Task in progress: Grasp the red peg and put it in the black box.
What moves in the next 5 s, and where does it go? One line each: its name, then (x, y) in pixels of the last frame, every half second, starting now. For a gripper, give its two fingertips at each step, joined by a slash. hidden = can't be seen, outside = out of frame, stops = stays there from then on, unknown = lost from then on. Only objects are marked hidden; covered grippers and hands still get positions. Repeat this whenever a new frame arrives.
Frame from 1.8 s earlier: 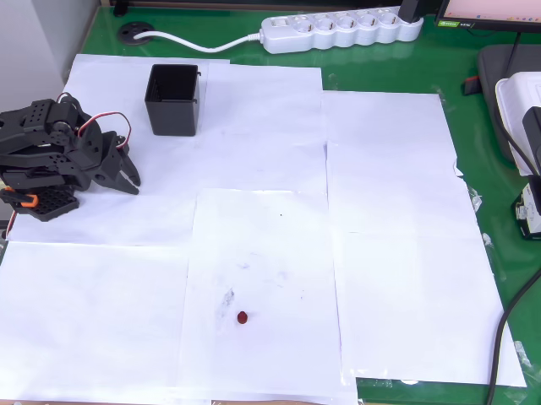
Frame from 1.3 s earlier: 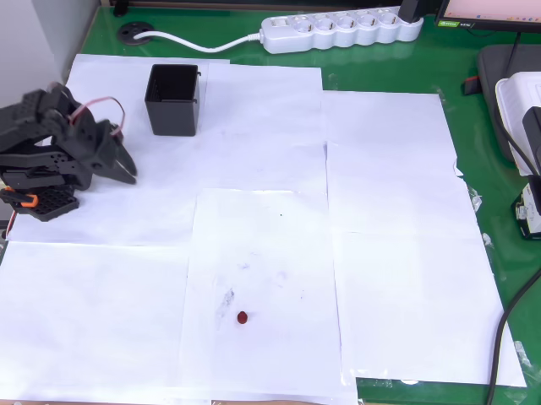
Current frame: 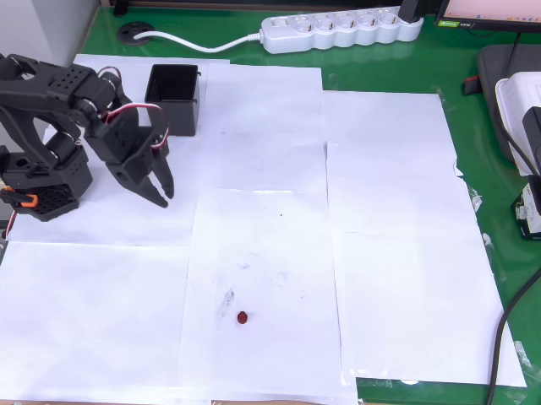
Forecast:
black robot gripper: (167, 206)/(172, 198) (167, 249)/(172, 240) (169, 272)/(175, 264) (176, 292)/(182, 283) (188, 297)/(193, 290) (193, 293)/(203, 280) (194, 300)/(218, 268) (204, 317)/(230, 281) (214, 327)/(240, 291) (224, 335)/(250, 298) (227, 333)/(251, 299)

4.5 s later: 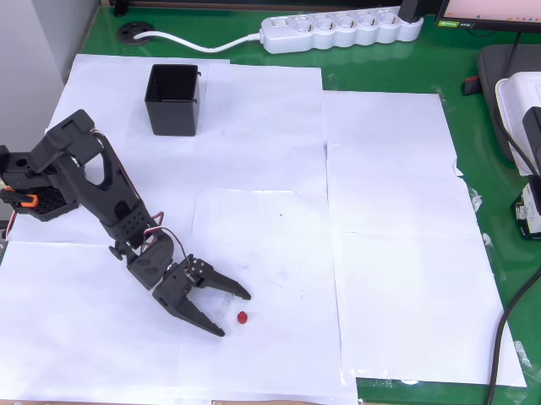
red peg: (243, 317) (243, 317) (243, 317) (243, 317) (243, 317) (243, 317) (242, 318) (240, 317) (260, 254) (293, 152) (254, 68)
black robot gripper: (224, 335)/(250, 298) (227, 333)/(251, 299) (230, 332)/(252, 302) (233, 331)/(253, 305) (239, 332)/(257, 310) (239, 330)/(253, 313) (239, 327)/(248, 314) (238, 324)/(245, 313) (258, 262)/(263, 249) (295, 161)/(295, 146) (257, 76)/(255, 63)

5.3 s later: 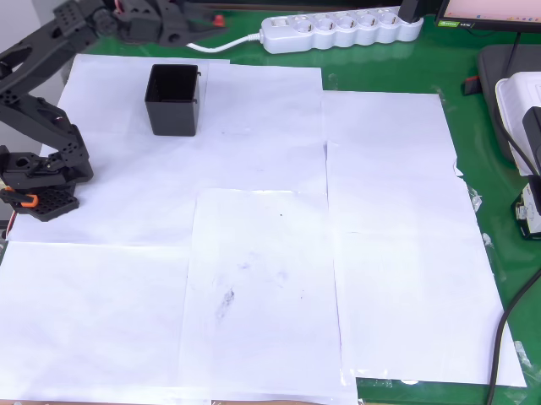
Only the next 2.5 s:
red peg: (219, 21) (188, 63) (169, 86) (171, 81) hidden hidden
black robot gripper: (223, 28)/(220, 16) (188, 72)/(186, 61) (167, 95)/(166, 86) (168, 89)/(167, 81) (171, 89)/(169, 76) (182, 89)/(180, 76)

